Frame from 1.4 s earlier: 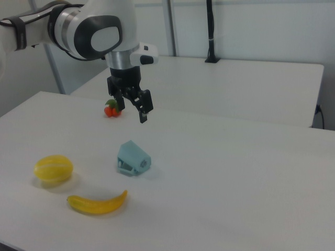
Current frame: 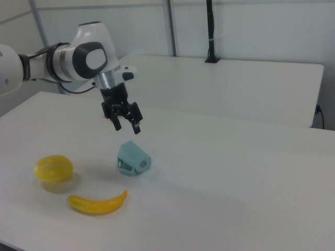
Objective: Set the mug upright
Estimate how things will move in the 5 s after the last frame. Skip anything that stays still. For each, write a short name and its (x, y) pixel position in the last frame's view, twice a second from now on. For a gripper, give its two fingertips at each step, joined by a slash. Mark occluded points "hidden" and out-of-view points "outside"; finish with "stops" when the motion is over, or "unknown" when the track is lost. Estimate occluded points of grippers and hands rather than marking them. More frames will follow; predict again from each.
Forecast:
light blue mug: (134, 158) (134, 158) (134, 158) (134, 158) (130, 159) (129, 155) (135, 148) (142, 140) stops
black robot gripper: (118, 129)/(137, 133) (118, 134)/(135, 135) (118, 139)/(133, 136) (121, 143)/(135, 141) (127, 146)/(136, 145) (135, 144)/(139, 144) (142, 138)/(146, 138) (149, 132)/(153, 132) (147, 130)/(156, 133) (139, 125)/(154, 133) (132, 119)/(150, 129)

